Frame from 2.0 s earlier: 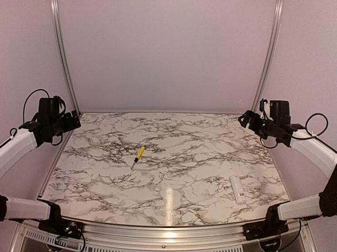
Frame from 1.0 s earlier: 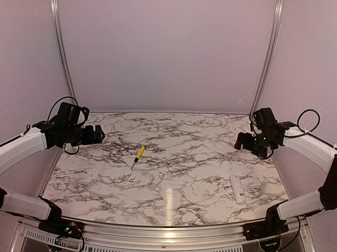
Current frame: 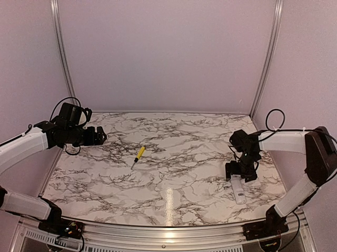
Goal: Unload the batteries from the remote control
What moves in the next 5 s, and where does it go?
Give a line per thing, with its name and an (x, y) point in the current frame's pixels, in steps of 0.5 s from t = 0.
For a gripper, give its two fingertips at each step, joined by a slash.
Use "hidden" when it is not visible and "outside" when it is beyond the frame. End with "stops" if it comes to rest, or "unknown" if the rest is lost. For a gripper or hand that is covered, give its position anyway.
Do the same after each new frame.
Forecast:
white remote control: (237, 190) (237, 190) (237, 190) (234, 186) (229, 183) (222, 176) (214, 165) (203, 154) (192, 140) (184, 127) (179, 121)
robot's left gripper: (88, 139)/(106, 137) (89, 140)/(107, 139) (89, 141)/(107, 139) (90, 141)/(107, 139) (91, 142)/(109, 140) (100, 142)/(116, 141) (111, 141)/(126, 141) (130, 138)/(144, 140) (149, 130)/(160, 131) (158, 123)/(168, 125) (165, 122)/(173, 124)
robot's right gripper: (227, 180)/(245, 181) (229, 184)/(242, 184) (230, 183)/(240, 183) (229, 180)/(238, 181) (224, 174)/(233, 176) (218, 166)/(227, 171) (213, 154)/(220, 161) (204, 144)/(209, 153) (197, 124)/(199, 134) (189, 119)/(190, 130) (186, 112)/(187, 124)

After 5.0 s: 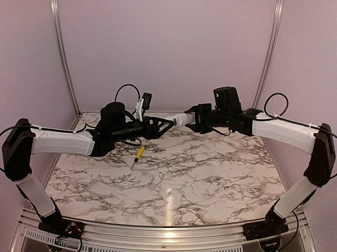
white remote control: (179, 120) (179, 120) (179, 120) (179, 120) (179, 120) (178, 120) (170, 119) (149, 123) (137, 131) (137, 140) (136, 144)
robot's left gripper: (165, 122)/(173, 124) (171, 123)/(177, 124) (174, 120)/(179, 121) (175, 122)/(180, 123) (175, 121)/(179, 122) (175, 122)/(178, 122) (166, 120)/(169, 120) (145, 123)/(149, 123) (133, 130)/(136, 129) (133, 141)/(135, 139) (131, 143)/(134, 141)
robot's right gripper: (186, 113)/(186, 124) (185, 112)/(186, 123) (185, 112)/(186, 123) (185, 112)/(186, 123) (185, 112)/(186, 123) (184, 109)/(185, 125) (183, 107)/(188, 130) (192, 112)/(201, 134) (200, 116)/(213, 135) (201, 114)/(216, 128) (211, 114)/(224, 127)

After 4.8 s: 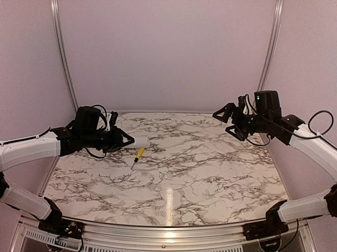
white remote control: (134, 142) (141, 146) (155, 144) (164, 144) (167, 142) (168, 141) (169, 141) (169, 140) stops
robot's left gripper: (131, 142)/(133, 141) (137, 145)/(140, 142) (152, 146)/(154, 144) (161, 145)/(163, 143) (163, 143)/(165, 140) (165, 141)/(167, 139) (165, 141)/(167, 138) (165, 141)/(167, 138) (165, 139)/(167, 137) stops
robot's right gripper: (213, 115)/(226, 129) (201, 114)/(216, 127) (181, 119)/(197, 131) (173, 123)/(190, 135) (172, 124)/(187, 136) (171, 126)/(186, 138) (171, 126)/(186, 138) (172, 127)/(186, 137) (174, 127)/(186, 136) (176, 126)/(187, 136) (177, 124)/(187, 135)

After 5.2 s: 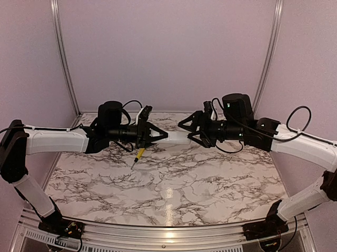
robot's right gripper: (179, 125)/(188, 136) (182, 121)/(189, 133) (184, 117)/(189, 130) (183, 117)/(187, 130) (179, 118)/(181, 131) (179, 118)/(181, 131) (184, 122)/(194, 133) (178, 131)/(190, 140) stops

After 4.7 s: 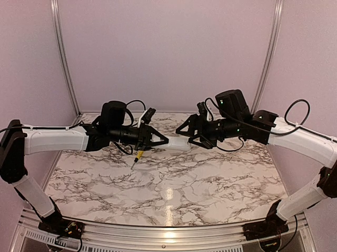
white remote control: (171, 143) (171, 143) (171, 143) (171, 139) (172, 137) (173, 136) (174, 135) (174, 135) (174, 134) stops
robot's left gripper: (166, 143)/(168, 142) (166, 143)/(168, 141) (166, 143)/(168, 141) (167, 140)/(168, 138) (167, 139)/(169, 137) (169, 136)/(170, 134) (169, 136)/(170, 133) (169, 136)/(170, 134) (170, 136)/(171, 133) (171, 132)/(173, 129) (169, 134)/(171, 131)
robot's right gripper: (176, 131)/(189, 140) (176, 132)/(189, 140) (176, 132)/(188, 141) (174, 129)/(184, 139) (181, 120)/(192, 131) (179, 122)/(192, 132) (179, 123)/(192, 132) (179, 124)/(192, 133) (178, 125)/(191, 134) (184, 119)/(197, 129) (183, 115)/(195, 126)

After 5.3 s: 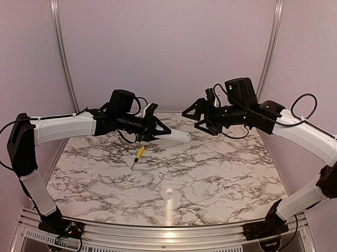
robot's right gripper: (183, 114)/(195, 125) (180, 119)/(192, 130) (179, 120)/(191, 130) (178, 121)/(191, 131) (178, 120)/(189, 131) (179, 116)/(190, 128) (178, 118)/(187, 129) (177, 120)/(184, 132) (176, 115)/(179, 129) (173, 111)/(176, 124) (180, 115)/(193, 125)

